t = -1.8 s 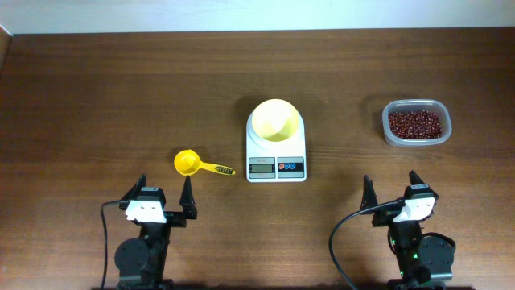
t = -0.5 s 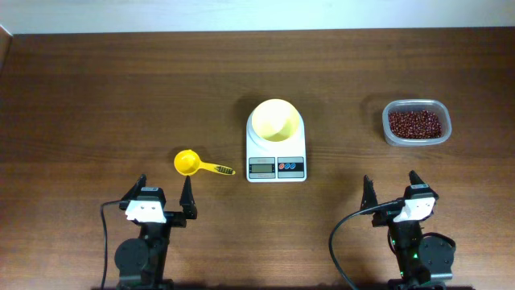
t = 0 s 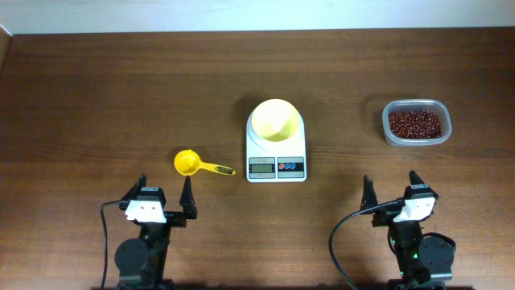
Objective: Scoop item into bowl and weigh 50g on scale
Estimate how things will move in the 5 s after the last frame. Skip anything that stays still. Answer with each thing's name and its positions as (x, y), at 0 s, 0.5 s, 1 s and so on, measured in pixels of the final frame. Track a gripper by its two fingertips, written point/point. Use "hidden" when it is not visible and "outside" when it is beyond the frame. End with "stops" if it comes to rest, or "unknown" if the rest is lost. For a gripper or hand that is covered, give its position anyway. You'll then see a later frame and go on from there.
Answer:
robot's left gripper: (146, 176)/(188, 177) (141, 176)/(184, 175) (136, 171)/(180, 171) (127, 165)/(173, 161) (133, 146)/(177, 141) (141, 145)/(174, 132) (139, 163)/(166, 140) (148, 175)/(174, 150) (168, 175)/(180, 157) (180, 176)/(189, 162) (181, 180)/(187, 170)

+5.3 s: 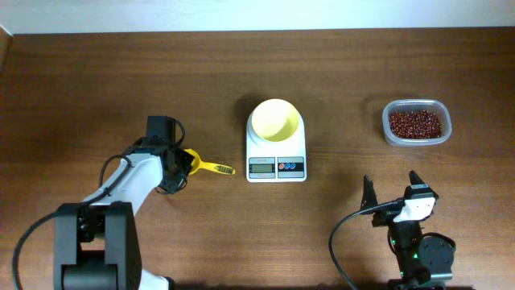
yellow measuring scoop: (200, 164) (198, 156) (189, 148) (183, 131) (176, 114) (194, 114) (212, 115) (231, 118) (252, 130) (259, 135) (261, 135)
robot's left gripper: (183, 175)/(184, 173) (181, 167)/(181, 167) (174, 152)/(174, 152) (153, 130)/(153, 129) (155, 119)/(156, 119) (159, 119)/(159, 118) (182, 130)/(182, 129) (226, 126)/(226, 126) (242, 133)/(243, 133) (245, 137)/(246, 137) (248, 138)/(248, 137)
robot's right gripper: (367, 178)/(409, 173) (367, 178)/(409, 173) (367, 178)/(409, 173) (367, 178)/(409, 173) (353, 184)/(385, 168) (350, 141)/(376, 137) (316, 126)/(326, 122) (271, 138)/(281, 133) (267, 147)/(272, 143) stops

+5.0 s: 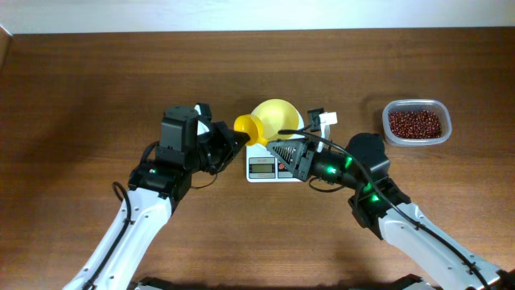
yellow measuring scoop: (261, 135) (262, 138) (283, 131) (318, 125) (382, 127) (418, 122) (429, 126) (420, 124) (416, 121) stops
robot's left gripper: (248, 138)/(248, 137) (242, 138)/(253, 124) (240, 128)/(255, 119) (222, 124)/(247, 114) (211, 122)/(241, 112) (206, 122)/(240, 112) (219, 125)/(258, 126) (249, 141)/(275, 148) (272, 150)/(273, 150) (282, 165)/(282, 165) (284, 163)/(284, 163)
robot's right gripper: (270, 146)/(271, 146) (271, 146)/(271, 146) (296, 134)/(296, 134) (327, 133)/(327, 133) (391, 130)/(391, 130) (412, 130)/(412, 130) (423, 131)/(423, 131) (416, 128)/(417, 128) (412, 122)/(412, 122) stops

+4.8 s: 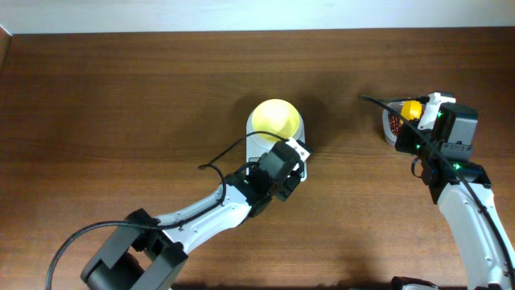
yellow measuring scoop: (414, 119) (414, 119) (414, 119) (414, 119) (414, 119) (414, 119) (414, 119) (414, 119) (419, 93) (414, 94) (406, 100)
robot's left gripper: (288, 167)/(288, 167) (281, 161)/(281, 161) (280, 164)/(280, 164) (283, 163)/(283, 163) (282, 162)/(282, 162) (285, 166)/(285, 166) (284, 164)/(284, 164) (280, 167)/(280, 167) (212, 89)/(212, 89) (100, 63)/(103, 62) (148, 95)/(161, 96)
robot's right gripper: (411, 121)/(411, 121) (411, 121)/(411, 121) (411, 121)/(411, 121) (411, 121)/(411, 121) (411, 121)/(411, 121) (411, 121)/(411, 121) (411, 121)/(411, 121) (411, 122)/(411, 122) (419, 98)/(419, 98) (414, 98)/(414, 98) (404, 107)/(404, 107)

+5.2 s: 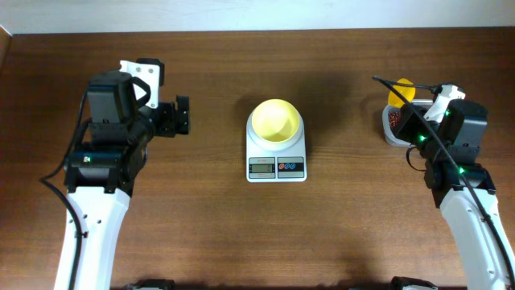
yellow measuring scoop: (403, 102) (395, 97) (387, 92) (380, 90) (374, 93) (358, 99) (376, 106) (399, 113) (419, 118) (423, 114) (423, 113)
robot's left gripper: (142, 96)/(188, 100) (154, 97)/(198, 108) (149, 96)/(194, 108) (105, 89)/(155, 93) (166, 106)/(206, 118) (176, 126)/(216, 149) (180, 123)/(215, 157) (184, 116)/(217, 151) (184, 117)/(218, 151) (182, 117)/(215, 152) (201, 142)/(221, 180)
robot's right gripper: (404, 107)/(404, 107) (402, 114)/(402, 114) (383, 106)/(383, 106) (386, 92)/(386, 92) (381, 96)/(382, 96) (366, 107)/(366, 107) (371, 111)/(371, 111) (387, 125)/(387, 125) (421, 123)/(421, 123) (424, 117)/(424, 117) (424, 117)/(424, 117)

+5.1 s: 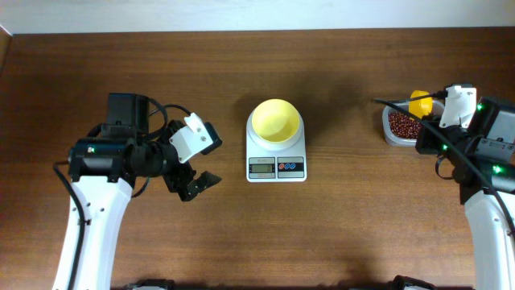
yellow measuring scoop: (423, 114) (428, 117) (433, 120) (433, 123) (426, 127) (419, 131) (420, 131) (425, 131) (426, 128) (428, 123) (426, 120)
robot's right gripper: (424, 117)/(424, 117) (424, 121)/(424, 121) (431, 128)/(431, 128) (440, 128)/(440, 128) (420, 133)/(420, 133) (415, 135)/(415, 135) (420, 138)/(420, 138) (431, 136)/(431, 136) (437, 134)/(437, 134) (435, 130)/(435, 130) (432, 127)/(432, 127)

